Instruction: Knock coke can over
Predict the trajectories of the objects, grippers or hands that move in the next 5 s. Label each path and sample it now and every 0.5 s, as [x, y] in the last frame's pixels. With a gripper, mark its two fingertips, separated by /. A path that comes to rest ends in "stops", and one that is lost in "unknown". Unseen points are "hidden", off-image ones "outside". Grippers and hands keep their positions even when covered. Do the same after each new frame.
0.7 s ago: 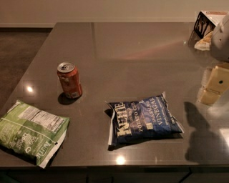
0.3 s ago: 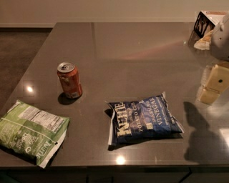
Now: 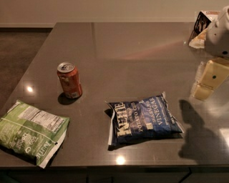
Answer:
red coke can: [70, 80] [70, 80] [70, 80] [70, 80] [70, 80] [70, 80] [70, 80] [70, 80] [69, 80] [70, 77] [79, 68]
robot gripper: [195, 100]/[190, 45] [162, 94]/[164, 41] [134, 91]/[142, 41] [110, 89]/[120, 43] [91, 89]/[103, 46] [77, 91]/[90, 49] [69, 93]/[80, 53] [65, 93]/[73, 58] [63, 89]/[69, 64] [62, 81]/[68, 66] [71, 71]/[76, 57]

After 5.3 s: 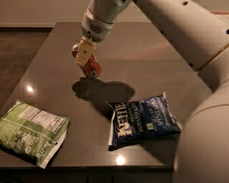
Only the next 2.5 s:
red coke can: [87, 61] [94, 60] [92, 61] [89, 62] [86, 65] [84, 67]
robot gripper: [79, 64]/[83, 51] [87, 64]/[90, 51] [86, 66]/[88, 53] [83, 69]/[86, 56] [81, 73]/[83, 59] [80, 76]/[82, 62]

